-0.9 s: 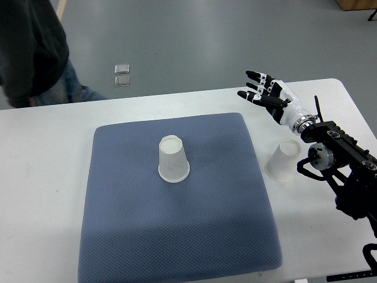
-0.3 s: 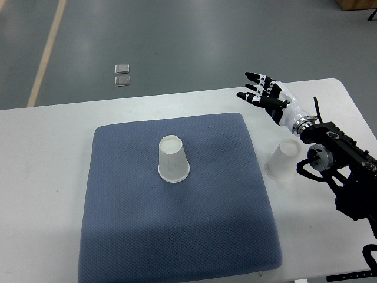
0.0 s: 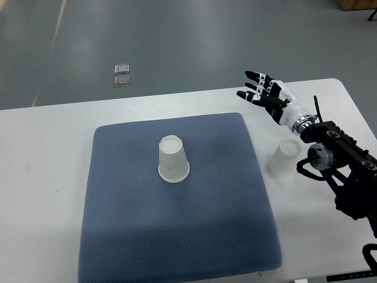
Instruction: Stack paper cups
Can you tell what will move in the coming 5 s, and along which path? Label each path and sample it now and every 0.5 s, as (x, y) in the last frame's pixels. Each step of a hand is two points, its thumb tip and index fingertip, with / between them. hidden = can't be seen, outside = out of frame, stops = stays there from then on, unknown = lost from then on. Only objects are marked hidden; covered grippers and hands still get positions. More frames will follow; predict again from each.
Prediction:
white paper cup: (283, 161) (283, 161) (283, 161) (283, 161) (283, 161) (283, 161) (283, 161) (280, 155) (263, 125) (245, 96) (184, 109)
white and black robot hand: (237, 93)/(246, 73) (236, 93)/(244, 72) (255, 108)/(252, 82) (275, 124)/(261, 93) (292, 147)/(269, 118) (298, 162)/(272, 139) (296, 164)/(269, 144) (289, 159)/(265, 142) (272, 128)/(248, 112) (254, 98)/(232, 82) (192, 109)/(165, 95)

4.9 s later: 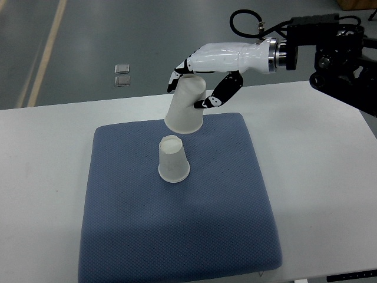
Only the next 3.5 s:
white paper cup: (186, 106) (173, 122) (167, 133) (169, 137) (169, 144) (173, 157) stops
white and black robot hand: (194, 106)/(168, 91) (180, 122)/(153, 111) (173, 133)/(146, 123) (176, 137)/(149, 127) (184, 132)/(157, 115) (200, 108)/(175, 81) (228, 80)/(228, 52) (238, 82)/(250, 61)

